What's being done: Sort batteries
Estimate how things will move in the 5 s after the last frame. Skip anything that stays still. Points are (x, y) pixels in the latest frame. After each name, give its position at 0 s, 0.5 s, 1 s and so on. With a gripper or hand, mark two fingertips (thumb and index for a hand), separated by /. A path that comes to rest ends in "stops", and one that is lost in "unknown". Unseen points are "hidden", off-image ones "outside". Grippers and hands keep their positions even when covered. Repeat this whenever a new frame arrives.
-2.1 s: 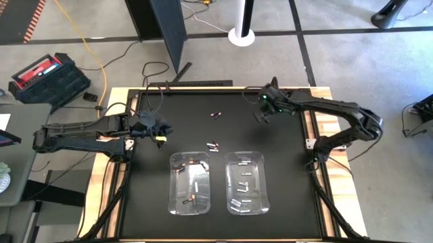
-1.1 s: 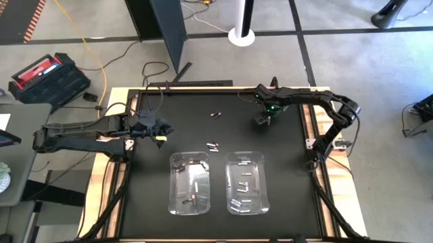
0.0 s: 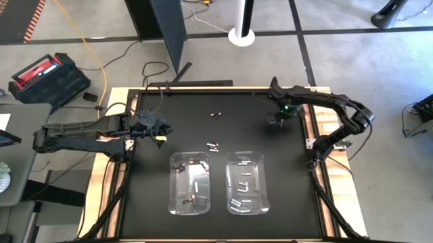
right gripper: (280, 127)/(282, 119) (280, 124)/(286, 121) (281, 123)/(285, 121) (280, 121)/(283, 119) (266, 116)/(269, 114) (232, 121)/(234, 119) (198, 147)/(199, 144) (188, 167)/(188, 165) (190, 178)/(189, 175) stops

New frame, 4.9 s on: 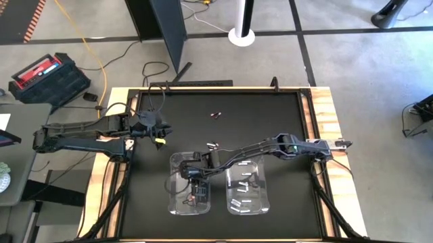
right gripper: (191, 180)/(190, 177) (191, 181)/(190, 176) (191, 182)/(190, 175) (191, 165)/(191, 158) (191, 148)/(192, 140) (204, 126)/(205, 118) (209, 113)/(211, 106) (214, 114)/(214, 107) (215, 118)/(215, 110) stops

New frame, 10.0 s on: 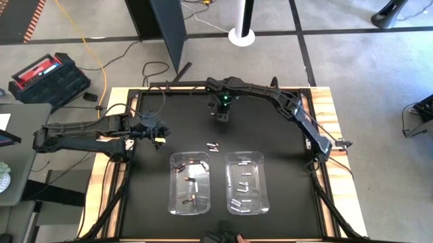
right gripper: (219, 114)/(219, 108) (216, 115)/(216, 108) (216, 118)/(216, 110) (216, 118)/(216, 111) (216, 117)/(216, 112) (216, 116)/(216, 113) (216, 115)/(216, 112) (214, 113)/(214, 110) (204, 128)/(204, 125) (194, 143)/(194, 139) (190, 161)/(190, 157)
human hand: (232, 242)/(239, 235) (223, 241)/(228, 229) (226, 240)/(233, 228) (227, 241)/(233, 230) (227, 242)/(233, 234) (227, 242)/(234, 236) (228, 242)/(234, 237) (227, 242)/(233, 239) outside outside outside

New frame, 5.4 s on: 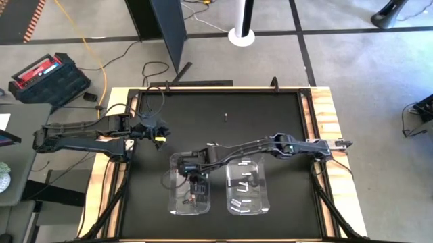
right gripper: (189, 175)/(189, 172) (190, 178)/(190, 173) (191, 180)/(191, 175) (193, 179)/(192, 172) (197, 161)/(197, 155) (201, 144)/(202, 137) (208, 129)/(210, 123) (229, 124)/(232, 118) (233, 122)/(237, 117) (223, 120)/(228, 117) (217, 119)/(224, 117)

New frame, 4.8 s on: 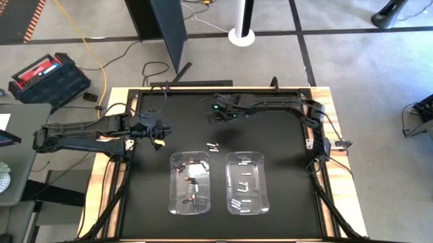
right gripper: (216, 119)/(223, 116) (219, 118)/(226, 117) (221, 119)/(229, 119) (223, 120)/(229, 120) (224, 121)/(228, 121) (221, 119)/(224, 119) (215, 117)/(218, 115) (210, 114)/(213, 112) (202, 128)/(204, 126) (193, 147)/(194, 145) (183, 166)/(185, 163)

